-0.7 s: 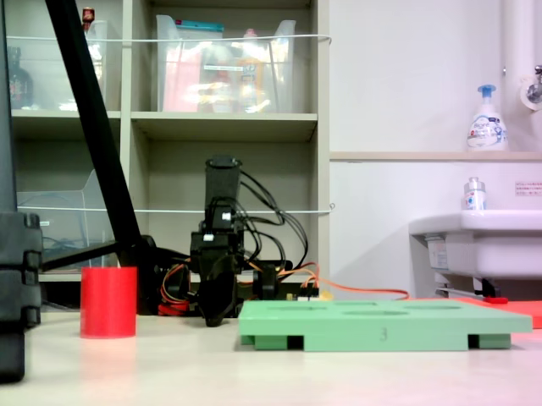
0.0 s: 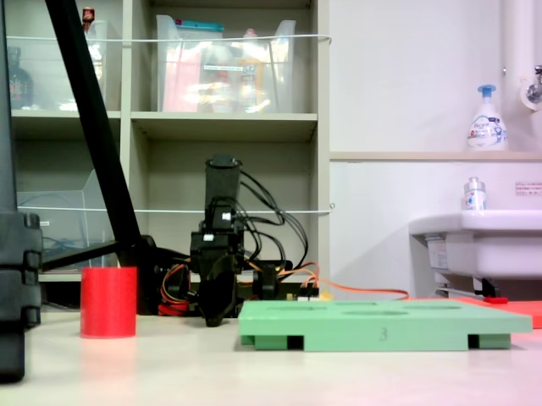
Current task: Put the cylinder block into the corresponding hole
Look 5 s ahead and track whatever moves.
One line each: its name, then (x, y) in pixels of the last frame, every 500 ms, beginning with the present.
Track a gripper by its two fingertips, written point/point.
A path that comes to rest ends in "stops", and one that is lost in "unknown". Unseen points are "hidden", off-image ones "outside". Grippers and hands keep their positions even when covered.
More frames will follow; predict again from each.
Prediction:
red cylinder block: (108, 302) (108, 302) (108, 302) (108, 302) (108, 302) (108, 302) (109, 302) (127, 258) (233, 183) (381, 199) (429, 252)
black robot gripper: (213, 326)/(213, 322) (217, 263)/(213, 264) (202, 260)/(198, 261) (182, 272)/(178, 272) (158, 283)/(151, 280) (124, 287)/(102, 283) (123, 290)/(94, 286) (145, 248)/(104, 247) (260, 174)/(206, 177) (411, 193)/(360, 194) (456, 246)/(415, 244)

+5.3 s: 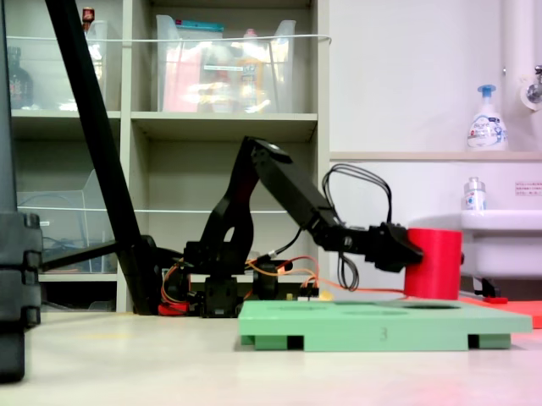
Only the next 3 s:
red cylinder block: (434, 264) (433, 285) (433, 301) stops
black robot gripper: (462, 259)/(421, 256) (457, 270)/(416, 276) (447, 278)/(379, 299) (386, 141)/(381, 144) (206, 116)/(199, 118) (213, 211)/(210, 211) (221, 307)/(221, 304)

